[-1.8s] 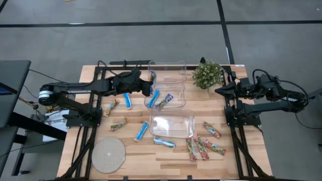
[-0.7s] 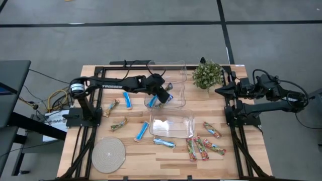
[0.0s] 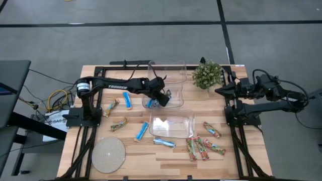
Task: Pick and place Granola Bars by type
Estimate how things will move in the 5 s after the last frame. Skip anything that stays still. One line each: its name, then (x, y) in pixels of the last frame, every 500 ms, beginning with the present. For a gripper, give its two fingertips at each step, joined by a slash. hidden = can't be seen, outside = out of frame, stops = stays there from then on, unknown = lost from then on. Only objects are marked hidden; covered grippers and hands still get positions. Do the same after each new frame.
robot's left gripper: (163, 98)/(164, 99) (163, 98)/(164, 99) (164, 98)/(166, 99) (169, 99)/(170, 100) (164, 95)/(166, 97) (151, 102)/(153, 105) (129, 113)/(131, 116) (116, 113)/(118, 116) (116, 118)/(118, 121) (118, 120)/(121, 124) (120, 122)/(123, 126)

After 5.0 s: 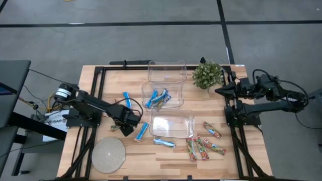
gold granola bar: (119, 125) (119, 125) (119, 125) (119, 125) (125, 126) (126, 127) (126, 127) (126, 127) (126, 127) (128, 124) (131, 120)
robot's left gripper: (120, 122)/(123, 126) (120, 121)/(123, 125) (121, 121)/(123, 125) (123, 124)/(124, 125) (130, 123)/(131, 124) (132, 120)/(133, 121) (129, 121)/(131, 124) (127, 125)/(130, 130) (129, 125)/(131, 131) (129, 126)/(130, 128) (133, 122)/(133, 122)

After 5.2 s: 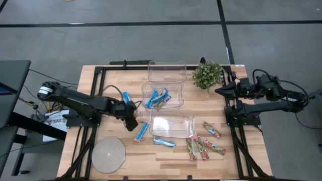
gold granola bar: (132, 118) (140, 110) (152, 116) (162, 118) (163, 113) (158, 112) (157, 118) (157, 122) stops
robot's left gripper: (135, 118)/(135, 118) (144, 109)/(144, 109) (156, 115)/(156, 115) (167, 117)/(167, 118) (167, 113)/(167, 113) (162, 112)/(162, 112) (163, 116)/(163, 116) (163, 119)/(163, 119) stops

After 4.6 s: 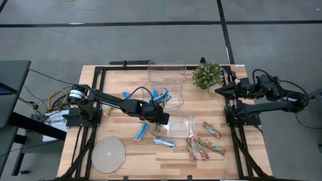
gold granola bar: (157, 121) (157, 121) (160, 122) (165, 126) stops
robot's left gripper: (161, 119)/(162, 119) (161, 119)/(162, 120) (160, 119)/(163, 120) (164, 118)/(167, 119) (168, 114)/(171, 115) (147, 107)/(150, 109) (123, 103)/(127, 105) (110, 104)/(115, 105) (109, 106)/(113, 108) (108, 105)/(111, 107) (107, 104)/(111, 106)

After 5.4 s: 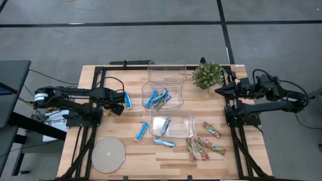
gold granola bar: (111, 108) (111, 108) (112, 108) (116, 109) (125, 111) (136, 112) (143, 112) (148, 111) (151, 110) (158, 113) (161, 117)
robot's left gripper: (108, 106)/(113, 109) (108, 106)/(113, 109) (110, 108)/(113, 110) (114, 110)/(114, 110) (128, 114)/(129, 114) (139, 114)/(140, 114) (145, 113)/(146, 114) (150, 111)/(150, 111) (151, 110)/(151, 110) (157, 109)/(158, 110) (167, 119)/(167, 120)

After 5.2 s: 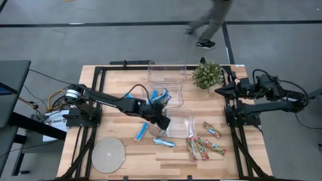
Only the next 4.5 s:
gold granola bar: (161, 120) (162, 123) (161, 124) (161, 125) (161, 125) (161, 124) (159, 124) (156, 123) stops
light blue and silver granola bar: (165, 143) (165, 143) (164, 143) (164, 143) (164, 143) (164, 143) (164, 144) (162, 147) (159, 150) (159, 150)

